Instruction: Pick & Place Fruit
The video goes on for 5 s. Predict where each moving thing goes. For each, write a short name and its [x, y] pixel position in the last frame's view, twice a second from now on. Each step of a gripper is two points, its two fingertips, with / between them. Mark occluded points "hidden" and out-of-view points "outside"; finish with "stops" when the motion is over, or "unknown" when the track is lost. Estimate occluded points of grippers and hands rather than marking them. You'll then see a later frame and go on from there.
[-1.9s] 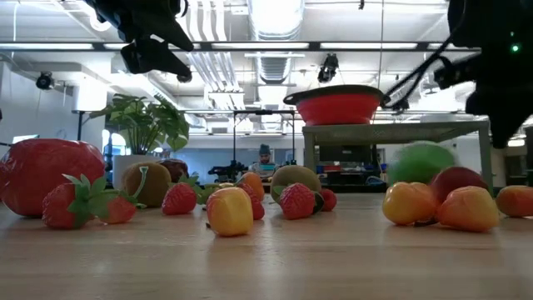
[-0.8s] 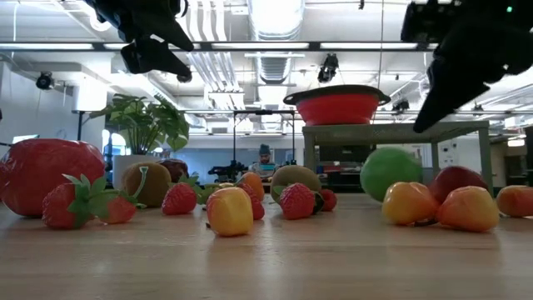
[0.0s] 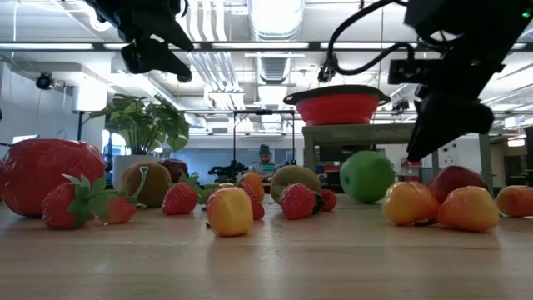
green apple: [367, 177] [363, 177] [439, 174] [515, 172] hidden hidden [530, 172] hidden hidden hidden hidden
robot's right gripper: [410, 160]/[410, 153] [374, 145]/[376, 143] [363, 150]/[363, 150] [362, 134]/[362, 134] [479, 130]/[479, 129] outside outside outside outside outside outside

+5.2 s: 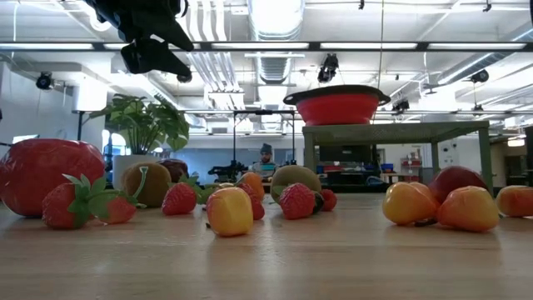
green apple: hidden hidden [531, 172] [531, 172] [531, 172] [529, 172] [521, 149] [498, 110] [426, 40] [396, 19] [373, 34]
robot's right gripper: outside outside outside outside outside outside outside outside [451, 35]/[451, 35] [424, 16]/[424, 16] [387, 27]/[387, 27]

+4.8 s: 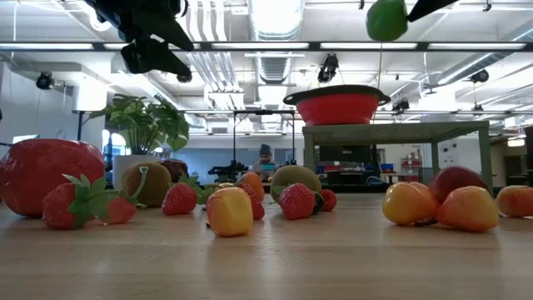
green apple: [387, 20] [352, 55] [343, 80] [336, 100] hidden hidden hidden hidden hidden hidden hidden
robot's right gripper: [410, 21]/[410, 21] [371, 56]/[371, 56] [358, 83]/[358, 83] [350, 100]/[350, 100] [352, 102]/[353, 102] [357, 81]/[360, 81] [368, 34]/[367, 37] [387, 38]/[386, 38] [408, 42]/[408, 42] [431, 34]/[431, 34] [504, 103]/[504, 103]

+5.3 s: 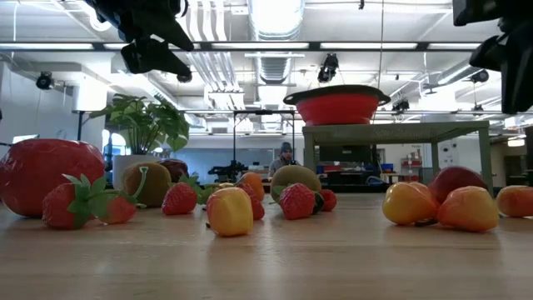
orange-red cherry: [516, 202] [516, 202] [516, 202] [515, 201] [508, 200] [496, 190] [433, 142] [366, 97] [332, 62] [324, 44] hidden
robot's right gripper: [523, 110]/[515, 113] outside/[512, 156] outside/[511, 188] [520, 209]/[498, 208] [503, 205]/[493, 204] [493, 202]/[484, 201] [422, 148]/[416, 149] [357, 95]/[355, 97] [325, 66]/[326, 67] [320, 36]/[322, 37] [323, 65]/[325, 66]

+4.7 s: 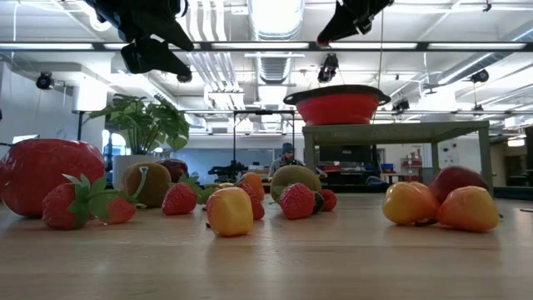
robot's right gripper: [319, 42]/[322, 43] [324, 83]/[327, 83] [317, 104]/[320, 104] [318, 107]/[323, 107] [324, 101]/[328, 101] [314, 68]/[315, 70] [325, 69]/[325, 70] [346, 84]/[346, 84] [360, 60]/[360, 60] [380, 47]/[380, 47] [398, 40]/[398, 40]

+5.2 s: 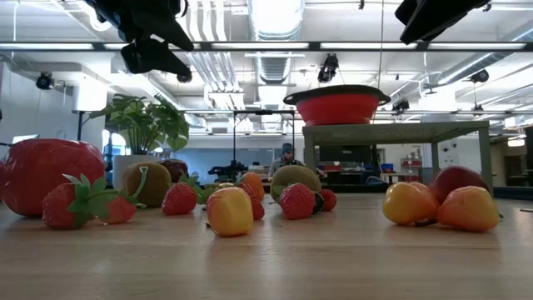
robot's right gripper: [406, 40]/[406, 40] [410, 43]/[410, 44] [409, 62]/[409, 62] [405, 61]/[405, 61] [397, 53]/[397, 53] [396, 54]/[396, 54] [396, 54]/[396, 54] [424, 75]/[424, 75] [375, 81]/[371, 84] [419, 81]/[394, 94] [427, 144]/[398, 147]

